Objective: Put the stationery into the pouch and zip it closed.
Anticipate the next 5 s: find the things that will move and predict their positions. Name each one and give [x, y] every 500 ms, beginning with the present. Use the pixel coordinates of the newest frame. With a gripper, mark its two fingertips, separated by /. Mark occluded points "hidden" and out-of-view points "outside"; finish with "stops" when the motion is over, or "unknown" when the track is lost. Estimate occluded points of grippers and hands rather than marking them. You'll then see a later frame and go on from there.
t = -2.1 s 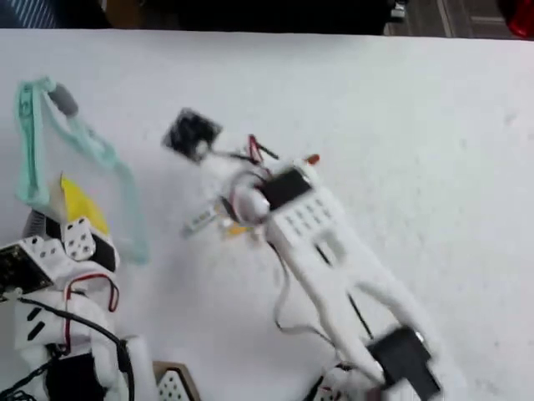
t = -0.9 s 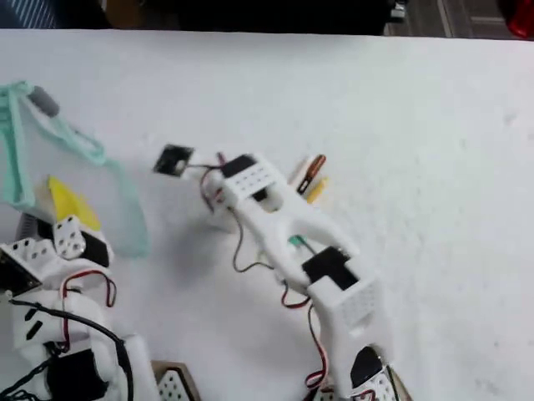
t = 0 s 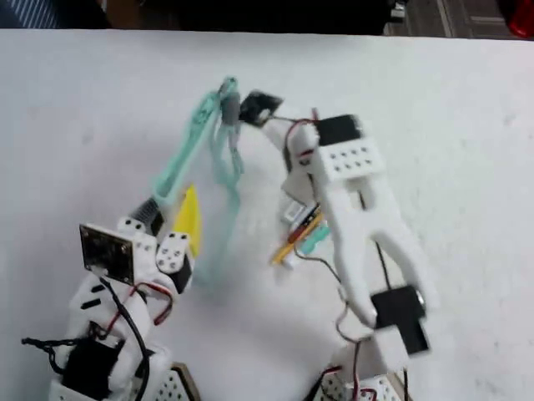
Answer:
clear pouch with teal zipper: [200, 185] [209, 199] stops
black marker with brown caps: [323, 206] [323, 206] [323, 206] [322, 206] [321, 207] [329, 209] [335, 208] stops
green and white glue stick: [309, 244] [309, 244] [309, 244] [309, 244] [309, 244] [315, 248] [319, 251] [319, 252] [320, 253] stops
left gripper: [183, 180]/[193, 184] [195, 188]/[204, 193] [202, 192]/[211, 197] [205, 195]/[215, 201] [211, 200]/[221, 207] [209, 199]/[219, 204] [209, 198]/[219, 204] [212, 200]/[223, 206] [215, 202]/[226, 208] stops
right gripper: [303, 180]/[324, 170] [350, 163]/[375, 156] [343, 168]/[369, 164] [335, 173]/[361, 173] [326, 181]/[355, 184] [335, 179]/[362, 184] [345, 181]/[366, 185] [344, 181]/[363, 185] [343, 181]/[359, 185] stops

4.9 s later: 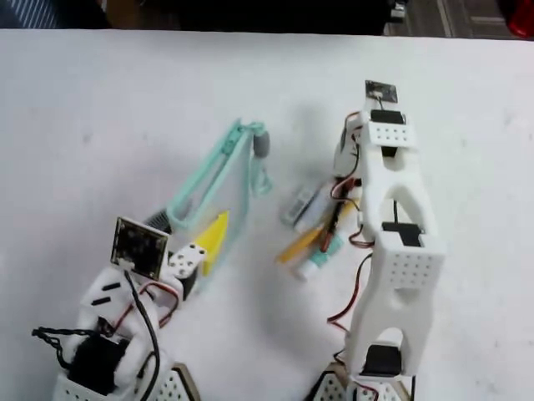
black marker with brown caps: [339, 208] [342, 215] [342, 216] [339, 198] [336, 180] [330, 178] [319, 200] [304, 153] [208, 127] [178, 133] [180, 149]
right gripper: [342, 181]/[356, 185] [341, 185]/[355, 186] [341, 182]/[356, 185] [335, 158]/[351, 159] [330, 134]/[346, 133] [320, 129]/[338, 124] [305, 152]/[325, 143] [299, 121]/[323, 109] [193, 96]/[215, 79] [154, 104]/[173, 86] [161, 123]/[184, 102]

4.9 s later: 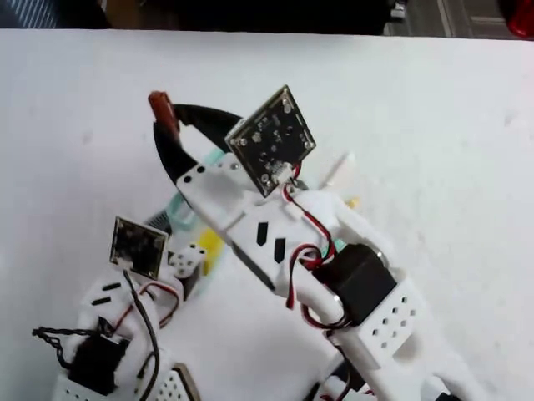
right gripper: [155, 123]/[174, 105] [184, 124]/[224, 89] [294, 80]/[338, 63] [324, 132]/[359, 132] [333, 161]/[363, 168] [331, 168]/[360, 175] [332, 168]/[358, 175] [333, 167]/[354, 173] [335, 165]/[351, 171] [333, 163]/[348, 168] [330, 159]/[345, 163]

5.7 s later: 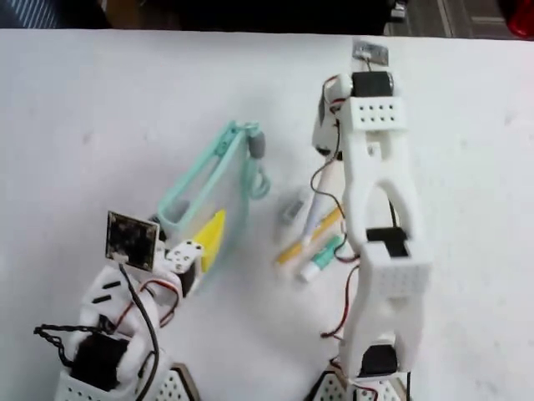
white and lavender pen: [320, 195] [331, 179] [355, 164] [376, 183] [364, 180] [318, 149] [269, 108] [233, 116] [239, 124] [216, 139] hidden
right gripper: [325, 155]/[340, 157] [339, 129]/[355, 132] [365, 118]/[388, 124] [394, 144]/[418, 152] [381, 153]/[409, 160] [334, 130]/[369, 134] [284, 85]/[319, 84] [239, 89]/[268, 87] [245, 99]/[276, 96] [210, 107]/[234, 102] [200, 122]/[247, 98]

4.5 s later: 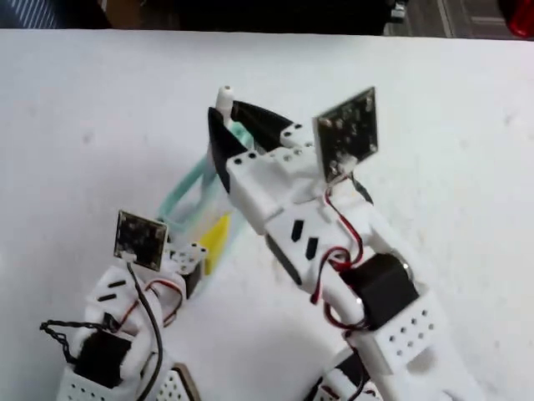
right gripper: [210, 107]/[234, 102] [200, 122]/[247, 98] [204, 121]/[250, 97] [280, 115]/[328, 105] [332, 174]/[371, 183] [326, 209]/[355, 217] [330, 206]/[356, 215] [331, 203]/[354, 212] [334, 200]/[351, 207] stops

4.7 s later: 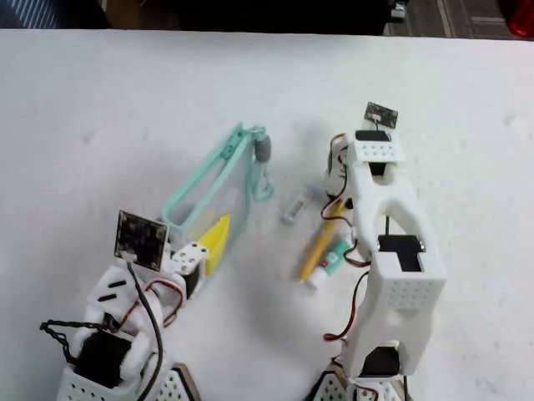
clear pouch with teal zipper: [210, 203] [210, 203] [212, 205] [214, 207] [216, 208] stops
orange pen: [324, 236] [325, 236] [326, 216] [326, 191] [325, 157] [323, 124] [298, 109] [252, 120] [256, 131] [249, 150] [238, 152]
left gripper: [219, 206]/[229, 213] [219, 206]/[229, 213] [222, 210]/[233, 217] [224, 213]/[235, 220] [226, 215]/[237, 221] [228, 216]/[238, 223] stops
right gripper: [336, 200]/[349, 205] [336, 200]/[349, 205] [336, 177]/[349, 181] [338, 151]/[353, 153] [344, 121]/[360, 121] [349, 91]/[368, 89] [325, 75]/[344, 72] [273, 80]/[289, 78] [274, 93]/[290, 89] [262, 109]/[279, 107] [242, 107]/[258, 104]

